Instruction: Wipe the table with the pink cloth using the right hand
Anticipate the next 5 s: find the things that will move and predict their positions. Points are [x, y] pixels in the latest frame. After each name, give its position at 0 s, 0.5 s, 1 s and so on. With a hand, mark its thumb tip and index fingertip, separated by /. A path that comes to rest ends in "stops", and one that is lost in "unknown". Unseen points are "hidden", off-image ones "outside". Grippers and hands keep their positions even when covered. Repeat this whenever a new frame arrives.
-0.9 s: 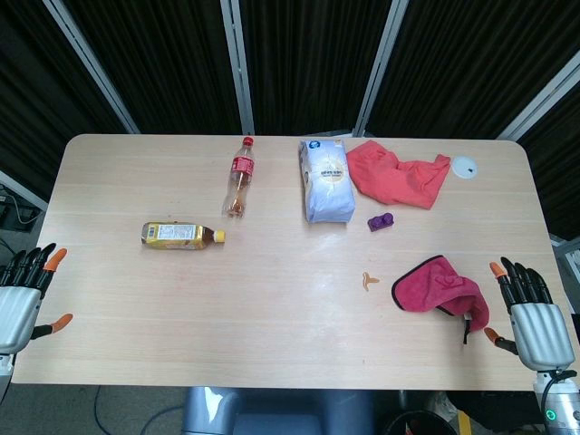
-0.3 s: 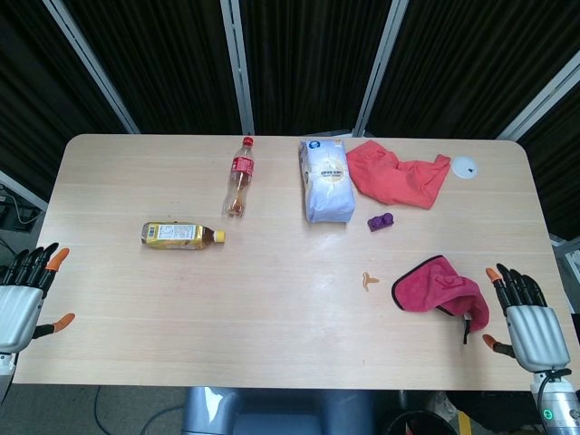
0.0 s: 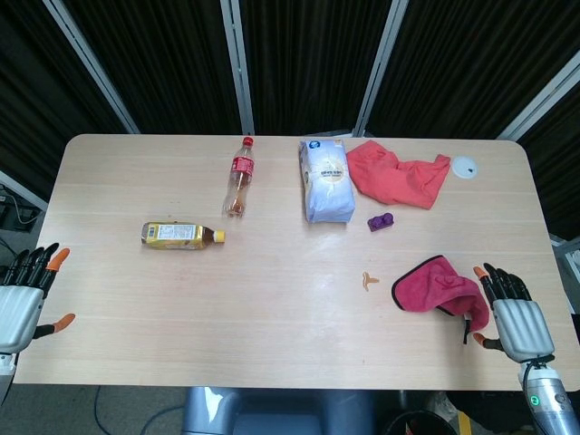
pink cloth with black trim: [441, 291] [441, 291] [441, 291] [434, 288] [388, 283] [349, 289] [357, 290] [406, 278] [423, 273] [391, 284] [367, 289]
right robot hand: [475, 334]/[476, 268] [458, 323]/[455, 262] [465, 314]/[463, 266] [455, 297]/[453, 278] [404, 289]/[400, 271] [361, 297]/[356, 282] [387, 291]/[383, 278] [432, 279]/[430, 265] [437, 277]/[437, 263] [381, 291]/[376, 276] [359, 295]/[355, 280]

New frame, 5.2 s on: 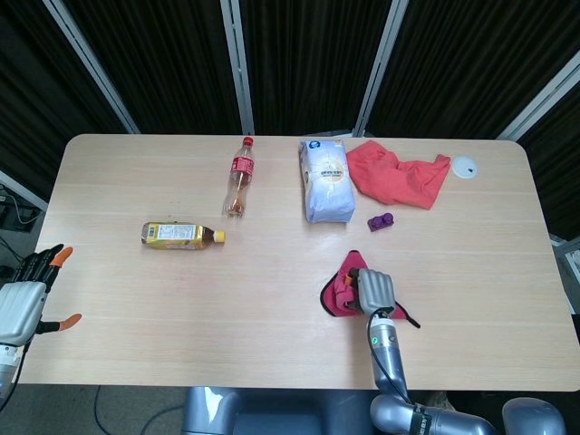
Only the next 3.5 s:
pink cloth with black trim: [358, 291] [375, 284] [423, 260] [424, 241] [418, 274] [426, 293] [430, 297] [430, 297]
right robot hand: [351, 296]/[347, 282] [404, 283]/[403, 271] [440, 251]/[440, 238] [443, 234]/[443, 210] [438, 257]/[436, 202] [447, 279]/[434, 228] [457, 298]/[443, 254] [453, 288]/[436, 241]

